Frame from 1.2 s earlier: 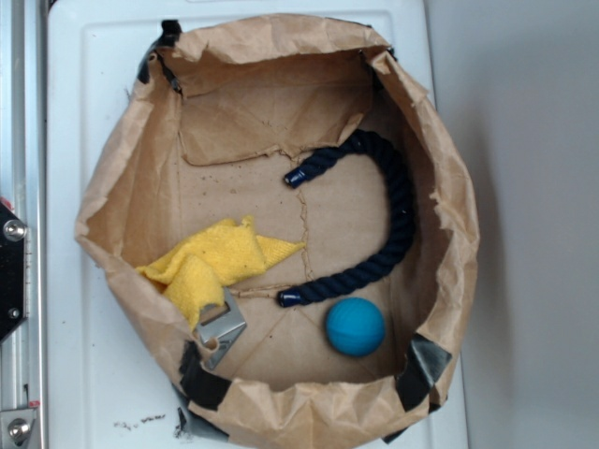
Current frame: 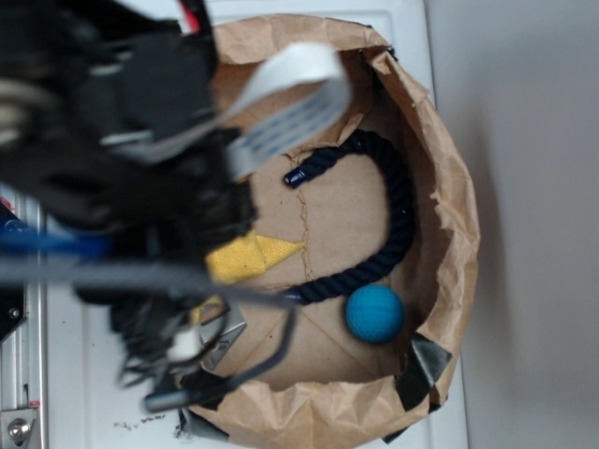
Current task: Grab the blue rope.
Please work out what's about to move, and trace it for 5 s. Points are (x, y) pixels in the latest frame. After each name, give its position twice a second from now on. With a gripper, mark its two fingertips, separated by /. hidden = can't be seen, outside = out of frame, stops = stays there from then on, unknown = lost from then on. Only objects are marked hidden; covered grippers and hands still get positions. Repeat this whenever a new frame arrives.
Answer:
dark blue rope: (363, 218) (363, 218) (363, 218) (363, 218) (363, 218) (363, 218) (363, 218) (363, 220) (362, 223) (357, 228) (329, 229)
teal ball: (374, 313) (374, 313) (374, 313) (374, 313) (374, 313) (374, 313) (374, 313) (381, 315) (387, 316) (387, 319) (342, 342)
black robot gripper: (190, 332)/(198, 198) (270, 324)/(271, 189) (285, 323)/(285, 187) (286, 311)/(284, 189) (297, 304)/(293, 199) (309, 321)/(311, 220) (320, 340)/(328, 239) (342, 342)/(348, 251) (357, 336)/(357, 265) (350, 321)/(343, 283) (312, 313)/(303, 273)

